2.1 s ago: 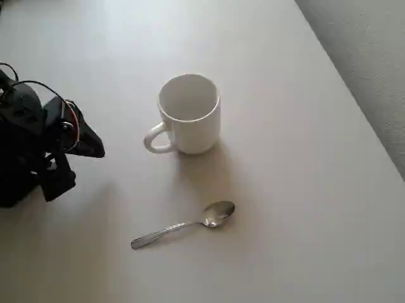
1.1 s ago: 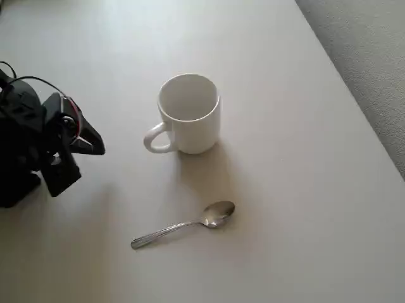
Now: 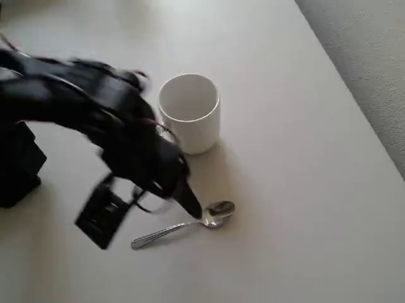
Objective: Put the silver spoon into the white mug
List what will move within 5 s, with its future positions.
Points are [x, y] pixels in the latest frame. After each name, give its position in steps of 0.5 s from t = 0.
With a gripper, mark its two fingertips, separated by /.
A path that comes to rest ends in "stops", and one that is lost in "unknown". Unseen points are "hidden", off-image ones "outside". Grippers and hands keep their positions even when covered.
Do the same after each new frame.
silver spoon: [187, 224] [187, 224] [187, 224] [187, 224] [184, 227] [178, 233] [178, 224] [177, 178] [173, 137] [172, 129] [175, 133]
gripper: [168, 197]/[199, 221] [186, 225]/[215, 257] [184, 225]/[211, 258] [186, 217]/[212, 247] [186, 223]/[196, 234] [183, 226]/[185, 228] [187, 220]/[187, 220] [188, 173]/[189, 173] [177, 117]/[178, 117] [179, 121]/[180, 121] [179, 123]/[180, 123]

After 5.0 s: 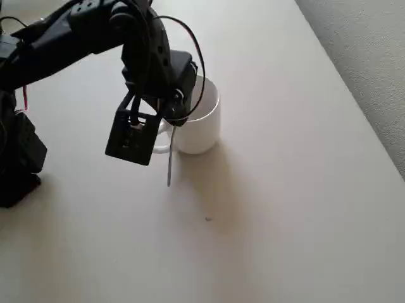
silver spoon: [175, 133] [175, 118] [177, 113] [181, 120] [187, 132] [188, 169] [177, 214] [172, 226] [172, 226] [172, 223] [171, 218]
white mug: [187, 115] [192, 105] stops
gripper: [179, 123]/[180, 123] [179, 108]/[179, 108] [179, 102]/[180, 102] [184, 111]/[185, 111] [186, 115]/[187, 115] [185, 116]/[207, 116] [181, 139]/[204, 137] [173, 159]/[174, 159] [164, 210]/[182, 225] [161, 214]/[183, 242] [166, 224]/[168, 226]

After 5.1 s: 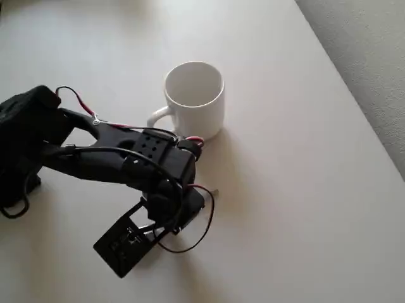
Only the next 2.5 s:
silver spoon: [171, 217] [170, 200] [162, 140] [155, 159] [150, 183] [149, 182]
gripper: [166, 220]/[166, 221] [174, 210]/[175, 210] [168, 125]/[168, 125] [145, 87]/[145, 87] [141, 171]/[175, 170] [133, 189]/[165, 186]

